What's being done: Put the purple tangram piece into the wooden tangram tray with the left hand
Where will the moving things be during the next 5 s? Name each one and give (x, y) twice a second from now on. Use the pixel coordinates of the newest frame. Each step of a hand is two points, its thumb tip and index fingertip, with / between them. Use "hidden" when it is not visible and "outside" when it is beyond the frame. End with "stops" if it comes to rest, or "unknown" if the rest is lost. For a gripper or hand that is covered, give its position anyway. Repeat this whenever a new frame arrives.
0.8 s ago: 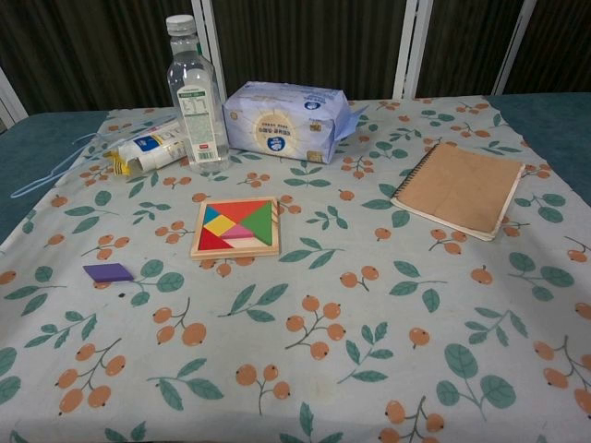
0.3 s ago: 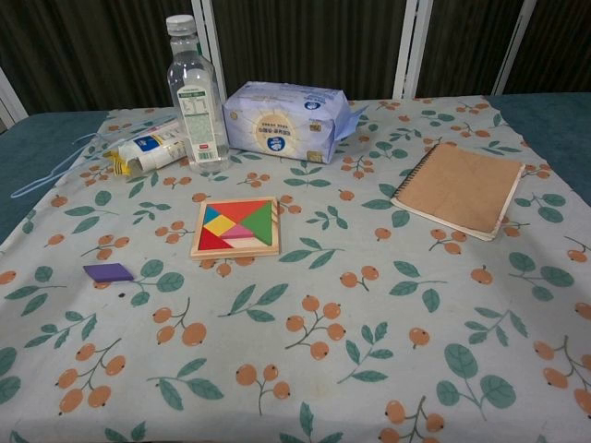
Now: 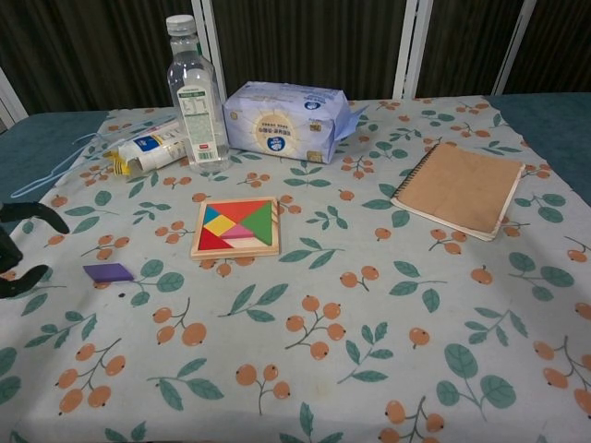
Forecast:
purple parallelogram tangram piece: (108, 272) (108, 272) (108, 272) (109, 272) (109, 266) (176, 237) (229, 227) (248, 231) (249, 235) stops
left robot hand: (45, 268)/(66, 232) (89, 280)/(105, 246) (104, 284)/(116, 256) (106, 282)/(115, 261) (108, 276)/(115, 256) (176, 246)/(181, 227) (229, 237)/(231, 218) (248, 239)/(250, 222) (251, 238)/(255, 215) (257, 240)/(264, 208) (264, 257)/(272, 223)

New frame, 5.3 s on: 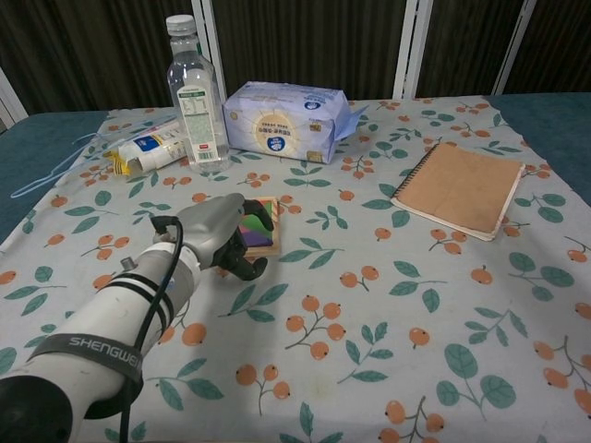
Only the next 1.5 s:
left robot hand: (263, 260)/(271, 229) (258, 262)/(265, 236) (261, 252)/(270, 219) (86, 227)/(114, 152)

